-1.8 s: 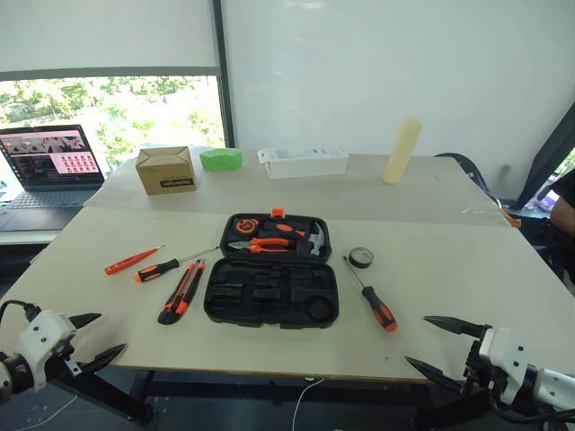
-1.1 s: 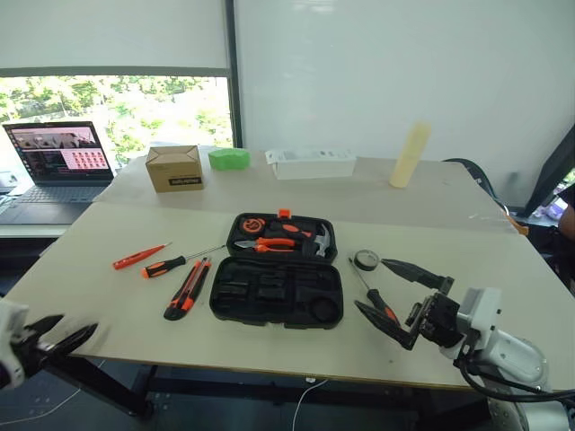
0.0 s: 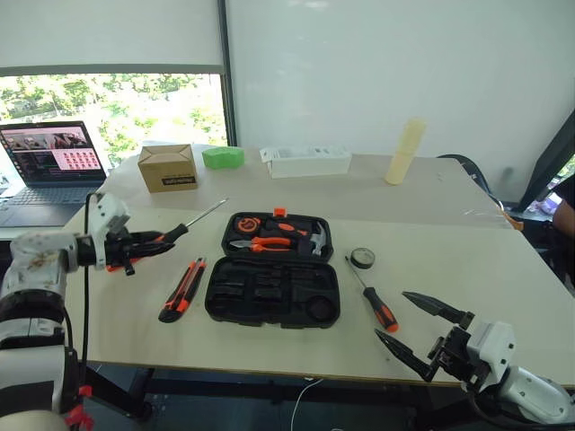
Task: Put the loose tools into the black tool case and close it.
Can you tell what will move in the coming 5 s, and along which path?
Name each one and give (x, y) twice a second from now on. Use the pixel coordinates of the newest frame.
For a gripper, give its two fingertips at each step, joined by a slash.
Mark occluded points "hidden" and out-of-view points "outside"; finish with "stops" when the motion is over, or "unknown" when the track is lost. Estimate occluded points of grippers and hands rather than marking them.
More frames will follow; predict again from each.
black and orange screwdriver: (179, 231) (226, 252) (255, 266) (256, 268) (257, 268) (259, 270) (260, 269) (261, 268) (252, 268) (251, 268) (256, 268)
black and orange screwdriver: (376, 302) (376, 301) (377, 301) (377, 301) (378, 302) (377, 302) (379, 302) (381, 303) (333, 279) (295, 267) (291, 275)
left gripper: (165, 234)/(175, 244) (219, 251)/(221, 258) (254, 256)/(251, 264) (259, 252)/(256, 260) (260, 257)/(256, 263) (261, 268)/(256, 275) (227, 279)/(228, 300) (186, 289)/(193, 328) (187, 289)/(195, 326) stops
right gripper: (402, 293)/(374, 329) (411, 293)/(380, 329) (416, 292)/(384, 328) (413, 290)/(381, 325) (409, 287)/(378, 323) (435, 307)/(402, 340) (419, 305)/(390, 330) (391, 295)/(367, 312) (334, 275)/(328, 287) (296, 263)/(296, 276) (293, 272)/(295, 282)

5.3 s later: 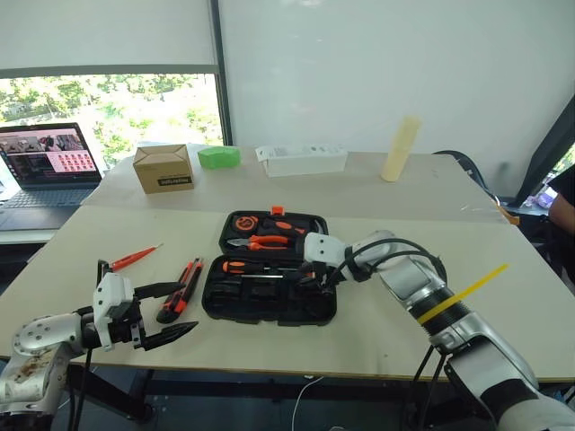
red voltage tester pen: (128, 260) (129, 260) (127, 260) (126, 261) (125, 261) (124, 262) (127, 261) (127, 259) (156, 259) (189, 261) (222, 266)
left gripper: (186, 286)/(199, 322) (187, 288)/(199, 326) (186, 287)/(199, 324) (168, 291)/(185, 325) (124, 303)/(148, 329) (79, 315)/(111, 333) (98, 299)/(123, 306) (133, 257)/(142, 257) (158, 256)/(164, 260) (183, 258)/(187, 266) (211, 264)/(213, 274)
right gripper: (293, 272)/(295, 283) (295, 269)/(296, 281) (290, 267)/(289, 279) (295, 267)/(291, 280) (317, 268)/(309, 291) (339, 269)/(327, 302) (368, 263)/(351, 301) (364, 240)/(343, 278) (373, 247)/(350, 286) (381, 255)/(358, 293) (387, 263)/(363, 300)

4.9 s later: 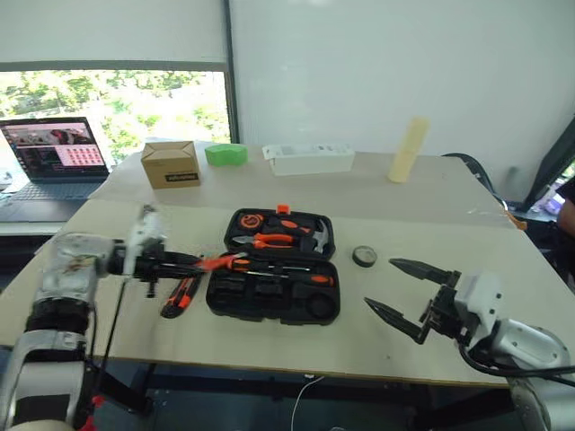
red voltage tester pen: (216, 263) (249, 280) (250, 280) (248, 280) (246, 281) (250, 280) (252, 280) (248, 282) (243, 283) (252, 281) (245, 282)
left gripper: (204, 260)/(206, 270) (241, 277)/(243, 286) (243, 277)/(243, 286) (240, 279)/(241, 287) (238, 280)/(239, 288) (245, 276)/(243, 283) (250, 274)/(247, 279) (240, 273)/(237, 278) (168, 278)/(170, 286) (106, 311)/(129, 328) (171, 281)/(192, 294)
right gripper: (388, 260)/(364, 298) (384, 271)/(359, 310) (383, 272)/(359, 310) (383, 271)/(358, 309) (383, 270)/(358, 308) (379, 269)/(355, 306) (376, 268)/(353, 305) (376, 268)/(352, 306) (376, 270)/(353, 306) (370, 274)/(349, 312) (362, 272)/(342, 311)

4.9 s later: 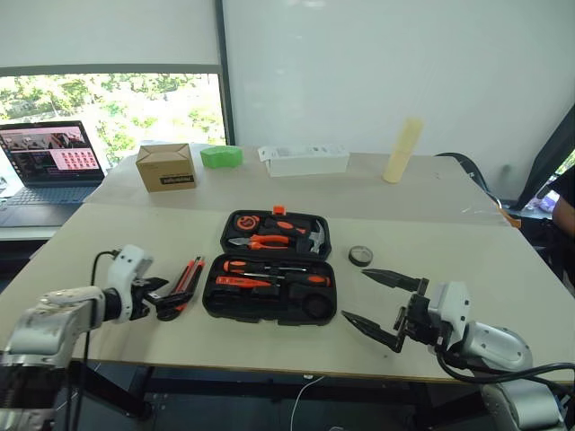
orange and black utility knife: (181, 290) (182, 283) (259, 286) (254, 296) (253, 300) stops
black tape roll: (360, 256) (363, 257) (367, 257) (365, 257) (365, 257) (366, 257) (366, 257) (364, 257) (359, 257) (351, 256) (344, 255)
left gripper: (169, 281)/(192, 295) (178, 281)/(190, 288) (249, 286)/(252, 299) (243, 294)/(243, 306) (242, 290)/(241, 305) (251, 271)/(249, 289) (254, 286)/(251, 294) (246, 283)/(246, 294) (212, 270)/(217, 293) (217, 272)/(222, 301) (222, 274)/(228, 309)
right gripper: (361, 271)/(341, 311) (365, 274)/(343, 312) (376, 277)/(354, 317) (378, 276)/(355, 315) (379, 274)/(355, 312) (374, 274)/(351, 312) (374, 275)/(351, 312) (411, 291)/(385, 326) (436, 307)/(410, 335) (396, 287)/(379, 308) (356, 267)/(348, 280)

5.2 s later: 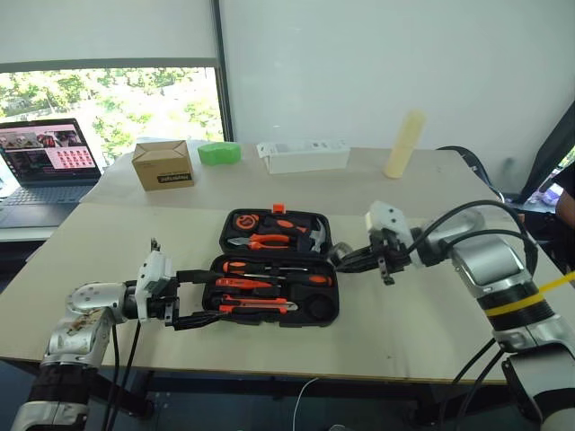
black tool case: (272, 270) (278, 269) (278, 269) (278, 270) (282, 271) (285, 274) (282, 276) (277, 277) (276, 272) (280, 269) (287, 292)
black and orange screwdriver: (256, 268) (261, 267) (261, 267) (261, 267) (265, 268) (267, 272) (264, 273) (259, 274) (258, 272) (261, 274) (267, 296)
black and orange screwdriver: (297, 279) (301, 278) (301, 278) (302, 279) (306, 280) (309, 284) (305, 285) (301, 285) (300, 282) (303, 282) (311, 309)
red voltage tester pen: (245, 283) (250, 281) (250, 281) (251, 282) (255, 284) (257, 288) (254, 289) (249, 291) (249, 289) (251, 290) (254, 314)
orange and black utility knife: (253, 304) (257, 304) (257, 304) (258, 304) (262, 306) (265, 310) (262, 311) (257, 313) (258, 309) (261, 310) (263, 337)
black tape roll: (341, 255) (324, 301) (324, 306) (324, 306) (329, 308) (332, 312) (329, 313) (325, 314) (325, 308) (329, 309) (337, 339)
left gripper: (225, 275)/(230, 312) (224, 286)/(225, 323) (213, 276)/(218, 307) (187, 262)/(194, 271) (211, 272)/(213, 280) (220, 276)/(222, 283) (208, 256)/(218, 266) (241, 237)/(240, 243) (235, 237)/(234, 243) (227, 241)/(227, 247) (218, 261)/(220, 269)
right gripper: (340, 260)/(336, 269) (319, 301)/(318, 316) (325, 289)/(326, 310) (355, 276)/(352, 282) (348, 284)/(347, 291) (349, 288)/(347, 296) (359, 264)/(349, 277) (329, 243)/(328, 249) (325, 242)/(325, 247) (332, 243)/(332, 249) (359, 271)/(357, 279)

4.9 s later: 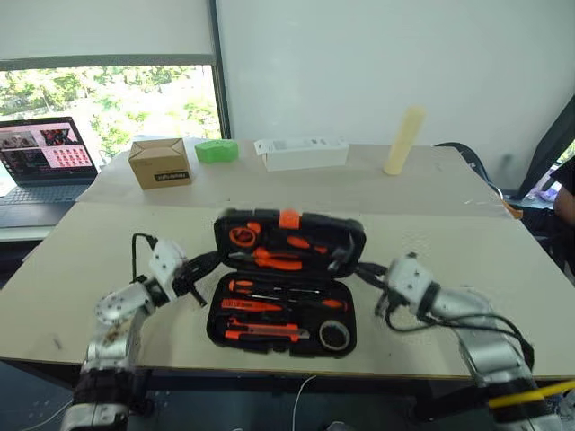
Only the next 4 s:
black tool case: (286, 283) (294, 330) (295, 335) (292, 331) (279, 317) (278, 301) (276, 291) (274, 291) (269, 290)
black and orange screwdriver: (266, 289) (270, 323) hidden hidden hidden hidden hidden hidden hidden
black and orange screwdriver: (310, 302) (317, 338) hidden hidden hidden hidden hidden hidden hidden
red voltage tester pen: (253, 306) (257, 345) hidden hidden hidden hidden hidden hidden hidden
orange and black utility knife: (261, 331) (268, 359) hidden hidden hidden hidden hidden hidden hidden
black tape roll: (334, 335) (347, 356) hidden hidden hidden hidden hidden hidden hidden
left gripper: (221, 253)/(222, 260) (208, 292)/(212, 309) (202, 270)/(212, 298) (232, 267)/(232, 271) (246, 271)/(246, 276) (249, 258)/(249, 262) (275, 258)/(274, 262) (282, 264)/(280, 268) (278, 264)/(276, 268)
right gripper: (356, 265)/(354, 270) (374, 295)/(371, 312) (385, 315)/(380, 346) (359, 388)/(359, 395) (311, 354)/(310, 359) (325, 333)/(325, 337) (316, 326)/(316, 330) (307, 314)/(307, 318) (301, 312)/(301, 316)

